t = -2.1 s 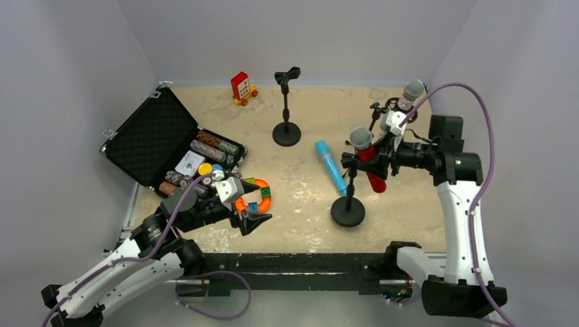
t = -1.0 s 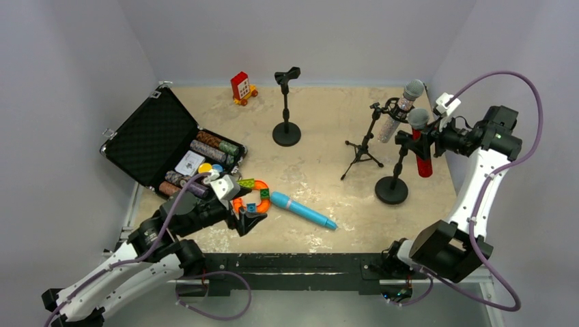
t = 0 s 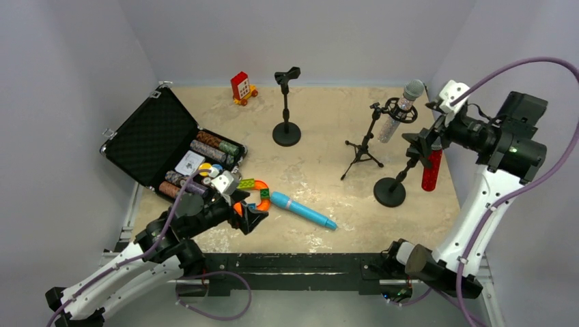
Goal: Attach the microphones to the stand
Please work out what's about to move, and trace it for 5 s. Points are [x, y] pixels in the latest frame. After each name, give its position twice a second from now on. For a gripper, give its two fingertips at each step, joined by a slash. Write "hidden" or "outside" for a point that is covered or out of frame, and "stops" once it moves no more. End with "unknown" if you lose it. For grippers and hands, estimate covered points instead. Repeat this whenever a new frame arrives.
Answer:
robot's left gripper: [250, 194]/[268, 212] [239, 190]/[260, 205] [238, 189]/[261, 202] [245, 180]/[268, 194] [247, 172]/[269, 183] [254, 161]/[276, 173] [259, 152]/[280, 165] [261, 150]/[282, 163] [256, 133]/[276, 142] [257, 117]/[276, 123] [270, 96]/[285, 107]
robot's right gripper: [404, 134]/[426, 105] [348, 190]/[348, 155] [334, 209]/[334, 177] stops

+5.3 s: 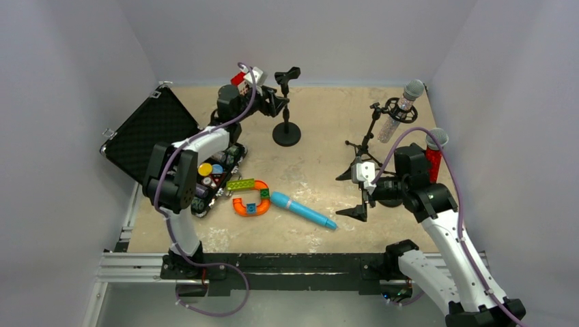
black round-base microphone stand: [287, 110] [287, 123] [287, 138] [287, 152] stops
robot's left gripper: [277, 91]/[288, 99] [289, 96]/[290, 97] [290, 121]/[291, 123] [289, 140]/[290, 143] [271, 132]/[281, 145] [232, 147]/[253, 160] [223, 172]/[245, 184] [220, 174]/[243, 186] stops
robot's right gripper: [336, 211]/[336, 179] [336, 211]/[336, 179] [336, 211]/[336, 179] [336, 211]/[336, 180] [336, 212]/[335, 181] [330, 217]/[328, 187] [318, 217]/[318, 189] [311, 215]/[314, 188] [309, 226]/[309, 203] [311, 221]/[312, 209] [312, 216]/[314, 207]

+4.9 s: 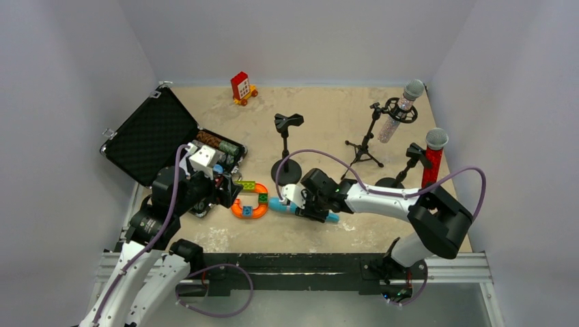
blue microphone: [303, 211] [305, 204] [307, 197] [310, 193] [313, 159] [303, 108] [300, 109] [299, 114] [300, 117] stops
robot's left gripper: [218, 173]/[242, 185] [218, 173]/[242, 185] [222, 174]/[244, 188] [241, 178]/[256, 198] [255, 153]/[267, 179] [269, 111]/[278, 138] [280, 109]/[284, 130] [282, 118]/[283, 123] [283, 119]/[284, 126] [282, 119]/[284, 130] [277, 113]/[282, 135]
robot's right gripper: [312, 217]/[313, 208] [315, 206]/[316, 197] [320, 207]/[320, 197] [323, 205]/[322, 194] [323, 172]/[323, 160] [311, 128]/[312, 117] [309, 117]/[311, 107] [306, 127]/[307, 118] [293, 135]/[293, 126] [296, 135]/[297, 125] [296, 139]/[298, 126]

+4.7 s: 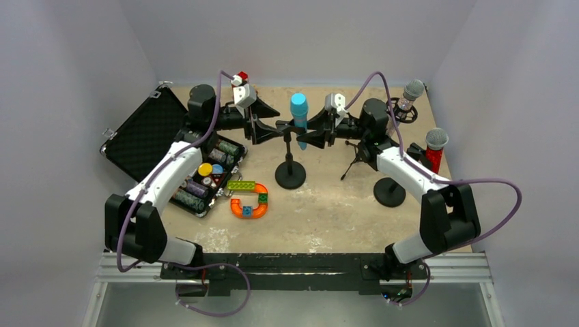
robot's left gripper: [280, 114]/[283, 132] [275, 114]/[280, 137] [259, 117]/[271, 142] [241, 143]/[258, 168] [236, 157]/[254, 178] [239, 166]/[257, 178] [253, 180]/[270, 193] [258, 178]/[274, 192] [259, 179]/[275, 192] [258, 176]/[275, 190] [259, 173]/[276, 187]
robot's right gripper: [296, 137]/[297, 128] [297, 145]/[300, 122] [303, 147]/[309, 120] [315, 150]/[325, 122] [330, 176]/[339, 145] [335, 209]/[338, 177] stops

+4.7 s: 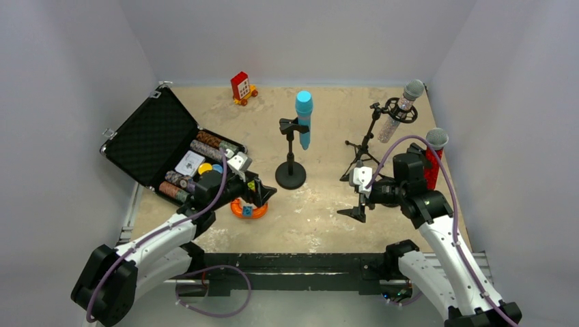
blue microphone: [304, 118] [304, 118] [304, 118] [304, 118] [304, 118] [304, 118] [304, 118] [304, 118] [299, 110] [289, 94] [275, 75]
black round-base microphone stand: [290, 156] [290, 156] [290, 156] [290, 156] [290, 156] [290, 156] [290, 156] [290, 156] [285, 148] [276, 134] [264, 116]
robot's left gripper: [258, 175]/[276, 189] [259, 173]/[276, 187] [260, 172]/[277, 186] [261, 171]/[278, 184] [261, 171]/[278, 185] [263, 171]/[279, 185] [270, 162]/[285, 178] [279, 147]/[293, 162] [292, 143]/[295, 147] [291, 133]/[292, 134] [267, 104]/[268, 104]

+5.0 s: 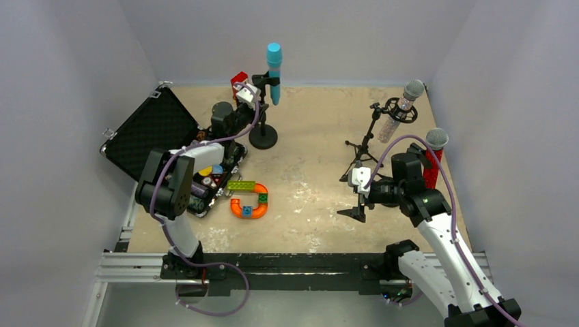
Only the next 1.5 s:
robot's left gripper: [266, 103]/[267, 103] [260, 99]/[266, 102] [245, 112]/[262, 119] [206, 121]/[234, 126]
robot's right gripper: [337, 211]/[340, 181] [337, 211]/[340, 180] [338, 211]/[340, 180] [344, 205]/[351, 173]

